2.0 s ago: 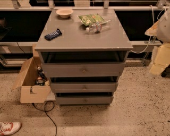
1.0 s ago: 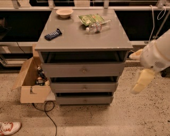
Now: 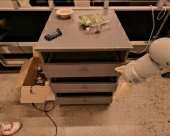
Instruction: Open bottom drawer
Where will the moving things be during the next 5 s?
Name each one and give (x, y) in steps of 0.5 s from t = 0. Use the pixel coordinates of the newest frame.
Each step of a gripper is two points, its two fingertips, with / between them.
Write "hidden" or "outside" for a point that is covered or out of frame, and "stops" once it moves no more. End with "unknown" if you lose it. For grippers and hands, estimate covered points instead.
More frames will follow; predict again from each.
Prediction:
robot gripper: (115, 69)/(116, 100) (113, 80)/(114, 108) (107, 91)/(109, 115) (103, 94)/(106, 117) (99, 97)/(102, 118) (95, 98)/(98, 118) (93, 99)/(95, 117) (94, 97)/(94, 116) (94, 96)/(94, 115) (94, 95)/(94, 114) (93, 93)/(95, 113)

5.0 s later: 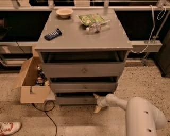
robot gripper: (93, 93)/(95, 113) (93, 92)/(94, 109) (92, 93)/(93, 106) (92, 95)/(93, 103) (93, 96)/(93, 103) (93, 97)/(93, 103) (92, 97)/(93, 103) (93, 96)/(94, 105) (93, 93)/(95, 111) (92, 93)/(95, 112) (92, 95)/(95, 110)

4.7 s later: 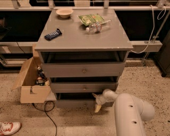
grey wooden drawer: (84, 101) (84, 101) (84, 101) (84, 102) (84, 103) (84, 103) (84, 103) (84, 103) (84, 103) (84, 103) (84, 105)
robot gripper: (92, 93)/(95, 112) (92, 96)/(94, 109) (93, 99)/(93, 106) (93, 101)/(93, 108) (93, 101)/(93, 108) (93, 101)/(93, 108) (93, 101)/(94, 110) (93, 99)/(96, 114) (94, 99)/(98, 117) (94, 101)/(98, 118) (95, 105)/(97, 116)

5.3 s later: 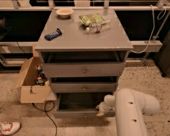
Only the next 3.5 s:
grey wooden drawer: (84, 106) (85, 108) (85, 109) (85, 109) stops
robot gripper: (96, 108)/(97, 115) (97, 111)/(98, 118) (97, 112)/(98, 120) (97, 113)/(98, 121) (97, 114)/(98, 122) (97, 115)/(98, 122) stops

